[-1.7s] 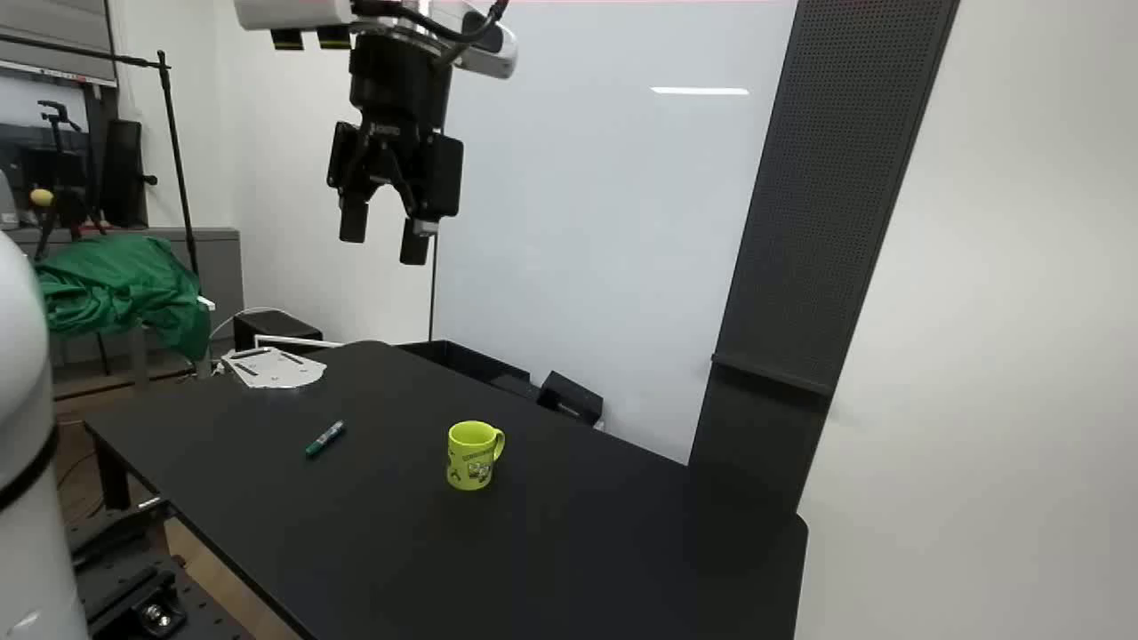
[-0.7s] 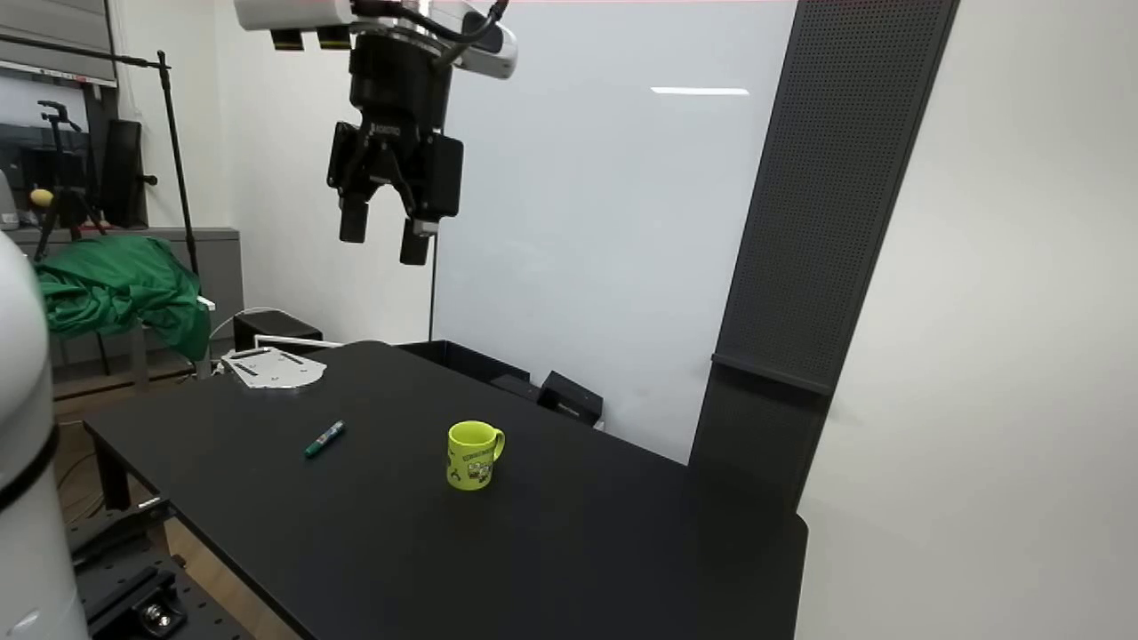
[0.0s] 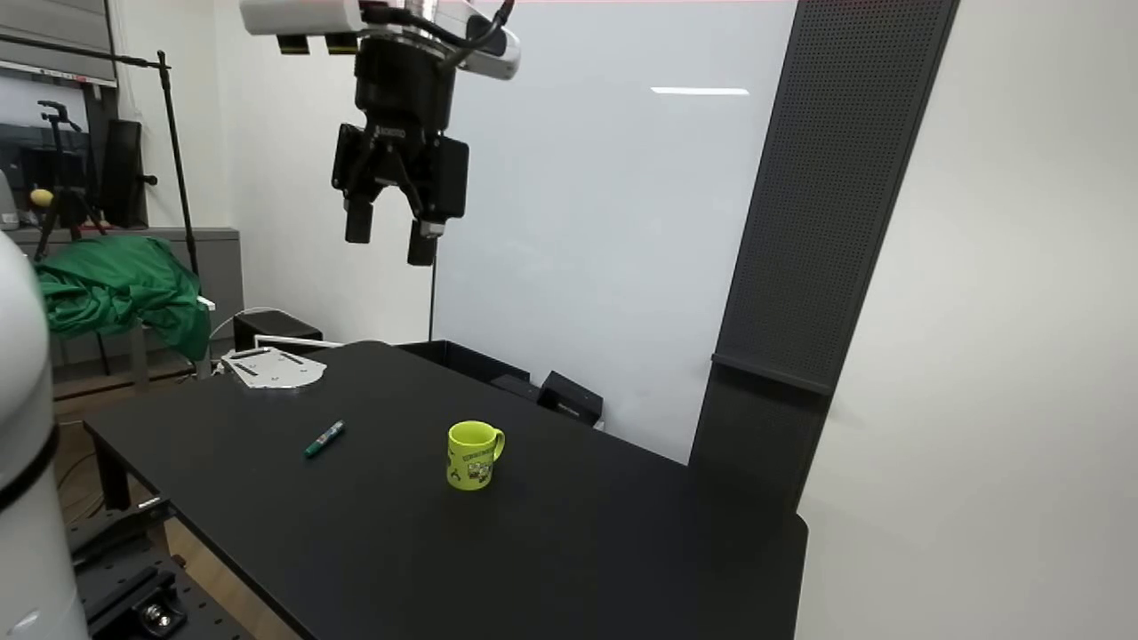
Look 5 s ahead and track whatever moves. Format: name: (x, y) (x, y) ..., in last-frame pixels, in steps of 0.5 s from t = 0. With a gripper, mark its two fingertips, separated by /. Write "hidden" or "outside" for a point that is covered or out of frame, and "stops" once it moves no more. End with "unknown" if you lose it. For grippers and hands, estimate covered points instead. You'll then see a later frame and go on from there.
gripper: (421, 262)/(363, 242) (458, 278)/(401, 260) (452, 291)/(397, 275) (414, 284)/(363, 269) (390, 283)/(339, 268) (390, 283)/(339, 268) (391, 289)/(340, 275) (390, 297)/(340, 286) (376, 310)/(333, 299) (370, 321)/(332, 308) (371, 320)/(332, 307)

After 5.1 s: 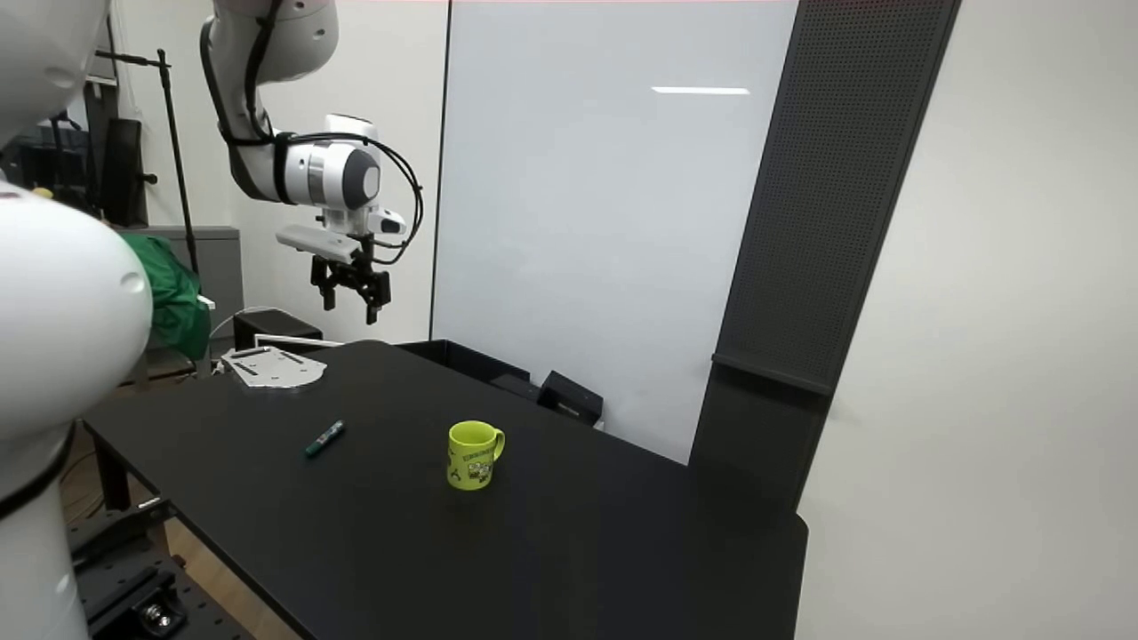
gripper: (370, 321)/(332, 309) (364, 339)/(325, 328) (362, 359)/(324, 347) (359, 381)/(321, 371) (356, 395)/(319, 387) (355, 396)/(318, 388) (352, 406)/(315, 397) (348, 432)/(311, 423) (340, 441)/(320, 436) (338, 437)/(330, 435) (362, 436)/(355, 433)

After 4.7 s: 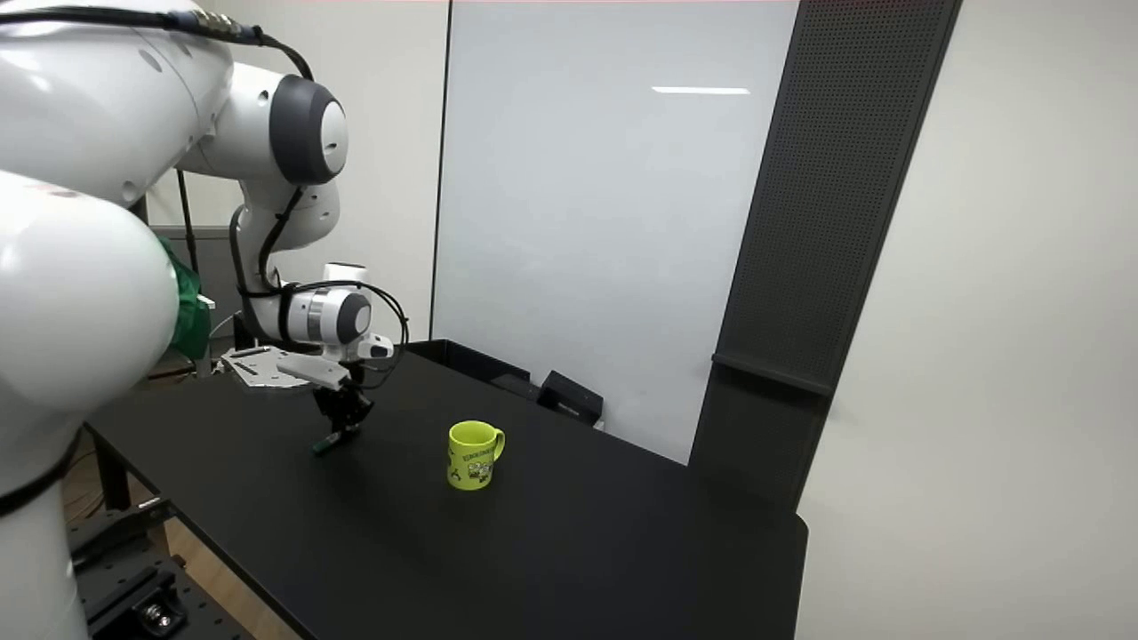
green marker pen: (333, 439) (348, 434) (363, 428) (364, 427) (363, 424) (367, 413) (379, 404) (389, 396) (404, 391) (420, 395) (434, 402)
gripper: (345, 437)/(338, 434) (372, 436)/(366, 432) (375, 429)/(367, 426) (378, 429)/(372, 425) (375, 433)/(371, 427) (375, 424)/(375, 417) (383, 415)/(385, 408) (390, 408)/(393, 401) (405, 403)/(408, 396) (422, 406)/(426, 399) (435, 415)/(439, 407)

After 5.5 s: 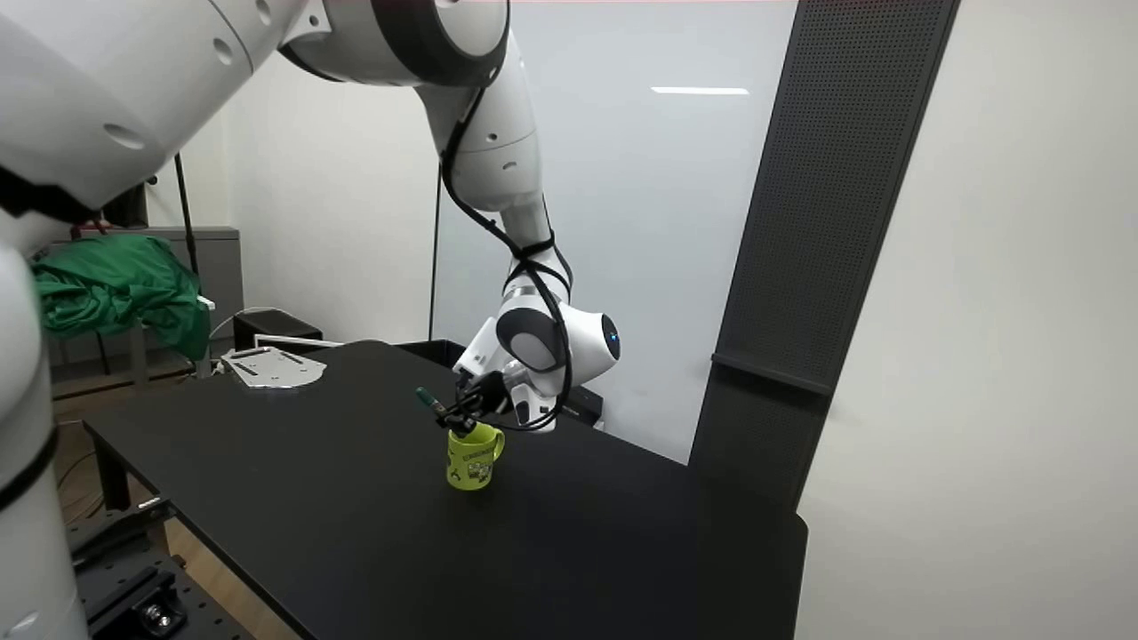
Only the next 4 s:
green marker pen: (439, 411) (446, 417) (448, 417) (451, 415) (455, 414) (450, 420) (456, 423) (462, 446) (462, 446)
gripper: (441, 424)/(446, 417) (448, 433)/(453, 426) (450, 433)/(455, 425) (454, 432)/(459, 424) (459, 429)/(464, 422) (451, 435)/(456, 427) (449, 436)/(461, 416) (450, 426)/(466, 394) (465, 412)/(469, 379)

